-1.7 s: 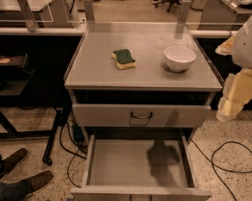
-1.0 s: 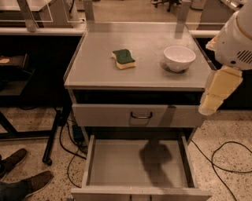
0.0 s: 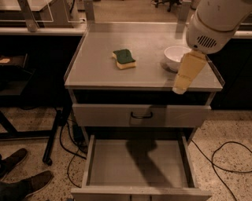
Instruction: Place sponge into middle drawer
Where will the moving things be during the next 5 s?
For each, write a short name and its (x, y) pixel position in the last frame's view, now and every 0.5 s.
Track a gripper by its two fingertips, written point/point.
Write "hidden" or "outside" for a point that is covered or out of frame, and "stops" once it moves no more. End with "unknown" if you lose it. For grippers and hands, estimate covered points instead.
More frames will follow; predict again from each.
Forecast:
robot gripper: (178, 91)/(189, 41) (163, 83)/(181, 38) (148, 74)/(172, 35) (149, 75)/(174, 36) (144, 70)/(171, 37) (135, 63)/(166, 37) (125, 58)/(158, 38) (115, 54)/(149, 39) (106, 53)/(141, 40) (102, 54)/(136, 41) (107, 57)/(141, 45)

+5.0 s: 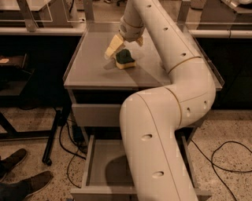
green and yellow sponge: (124, 59) (124, 59) (125, 58) (127, 57) (128, 55) (130, 42) (130, 39) (132, 40) (134, 42) (135, 55) (132, 69)
robot gripper: (107, 57)/(141, 45) (113, 60)/(147, 47) (118, 61)/(145, 51) (122, 62)/(139, 54) (124, 62)/(137, 55) (127, 50)/(137, 42) (128, 47)/(137, 39) (130, 49)/(139, 41) (133, 52)/(142, 42) (133, 65)/(142, 56) (130, 78)/(140, 69)

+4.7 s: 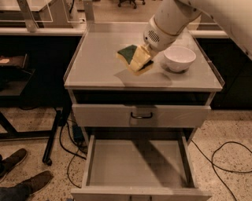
green and yellow sponge: (135, 60) (131, 73) (128, 86) (125, 96) (118, 119) (115, 130) (113, 141) (113, 150) (111, 150) (115, 156) (117, 160)
robot gripper: (133, 69)/(142, 60) (128, 82)/(139, 74) (124, 95)/(136, 87) (120, 106)/(133, 98) (113, 128)/(126, 121) (110, 138)/(123, 132) (108, 150)/(121, 143) (107, 157)/(121, 152) (106, 158)/(120, 152) (108, 162)/(123, 158) (109, 165)/(125, 163)

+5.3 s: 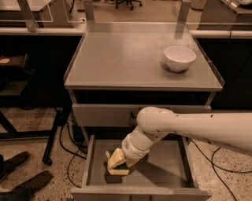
green and yellow sponge: (118, 162) (124, 168) (130, 173) (133, 175) (131, 169) (130, 164) (131, 161) (130, 161) (129, 166) stops
robot gripper: (110, 167)/(126, 165) (115, 172)/(132, 172) (121, 176)/(137, 179) (124, 176)/(140, 181) (123, 170)/(138, 175) (122, 165)/(137, 170) (122, 161)/(136, 168) (122, 160)/(136, 168) (121, 165)/(134, 172) stops

